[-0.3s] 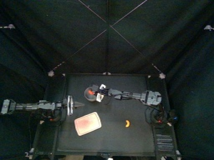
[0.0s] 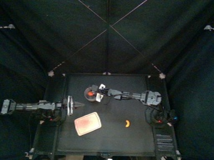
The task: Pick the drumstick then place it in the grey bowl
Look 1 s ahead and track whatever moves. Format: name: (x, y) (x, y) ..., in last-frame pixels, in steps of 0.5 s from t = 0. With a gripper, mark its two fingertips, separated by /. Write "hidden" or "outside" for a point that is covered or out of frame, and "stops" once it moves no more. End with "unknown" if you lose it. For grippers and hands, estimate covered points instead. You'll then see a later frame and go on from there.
right gripper: (90, 96)/(91, 90) (90, 96)/(93, 90) (104, 97)/(106, 93)

